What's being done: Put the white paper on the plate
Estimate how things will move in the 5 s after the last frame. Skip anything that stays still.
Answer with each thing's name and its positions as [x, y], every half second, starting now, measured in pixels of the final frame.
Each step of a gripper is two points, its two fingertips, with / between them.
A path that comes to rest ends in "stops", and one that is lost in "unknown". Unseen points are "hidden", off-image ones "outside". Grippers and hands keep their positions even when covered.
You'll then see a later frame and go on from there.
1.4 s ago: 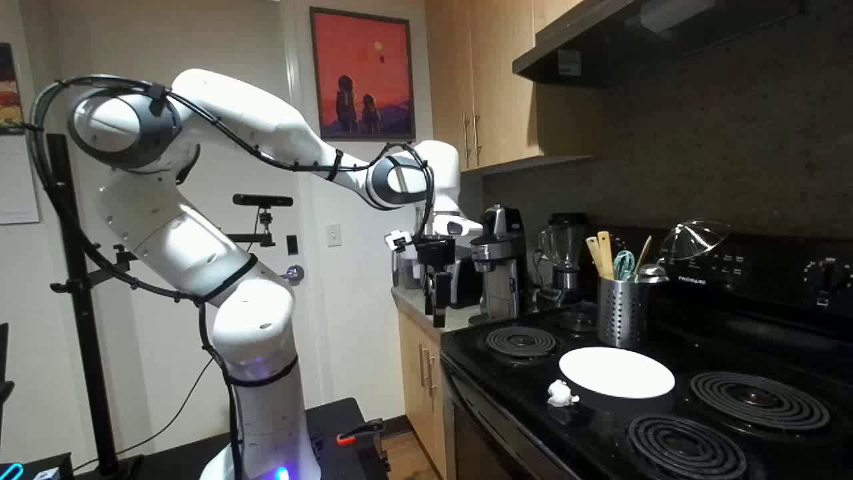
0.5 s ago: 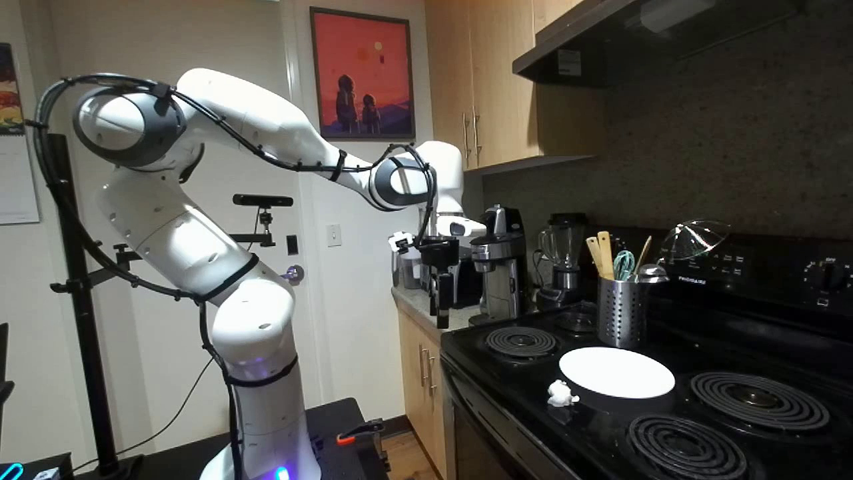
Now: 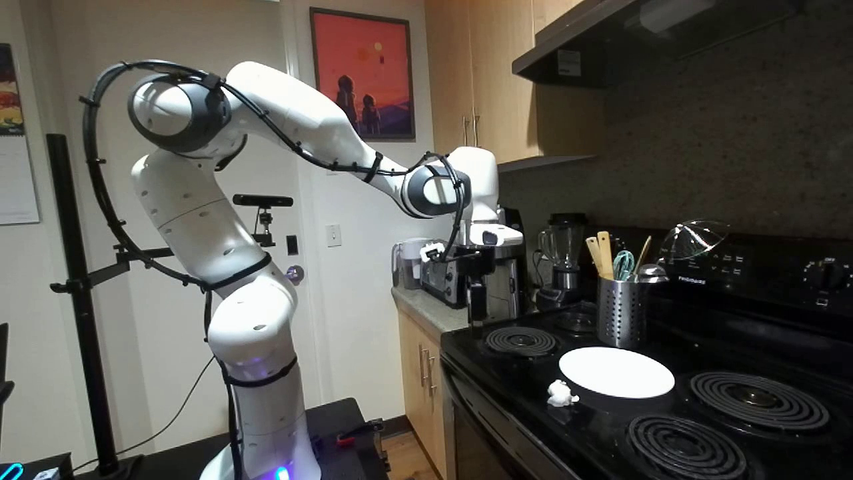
gripper: [479, 337]/[473, 322] [501, 349]/[497, 333] [508, 354]/[504, 337] [543, 372]/[535, 355] [559, 390]/[549, 373] [566, 398]/[555, 380] [563, 396]/[551, 377] [565, 399]/[552, 379] [567, 407]/[555, 388] stops

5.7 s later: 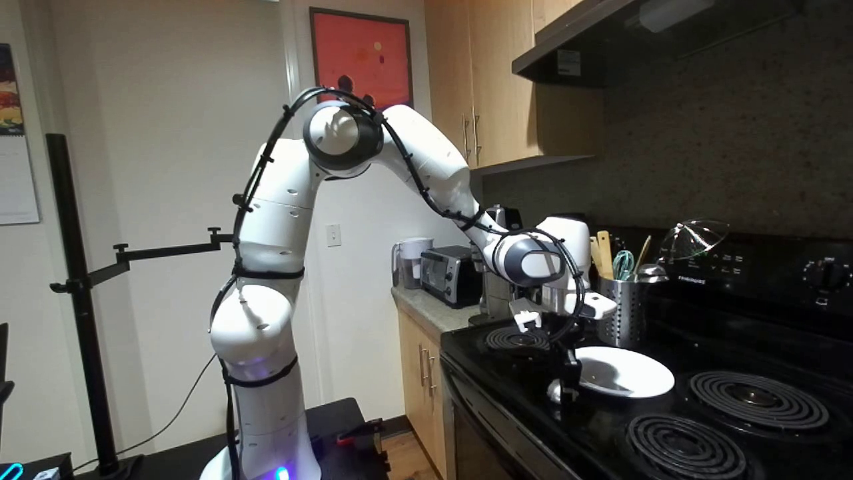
crumpled white paper: [561, 392] [562, 385] [565, 377] [575, 359] [588, 341] [598, 351] [607, 369] [615, 369] [622, 368] stops
gripper: [567, 401]/[561, 391] [568, 387]/[563, 380] [569, 384]/[564, 377] [581, 360]/[577, 355] [595, 339]/[590, 332] [603, 338]/[597, 332] [604, 332]/[599, 327] [604, 332]/[598, 326] [604, 324]/[600, 320] [578, 317]/[574, 314] [561, 314]/[546, 306]

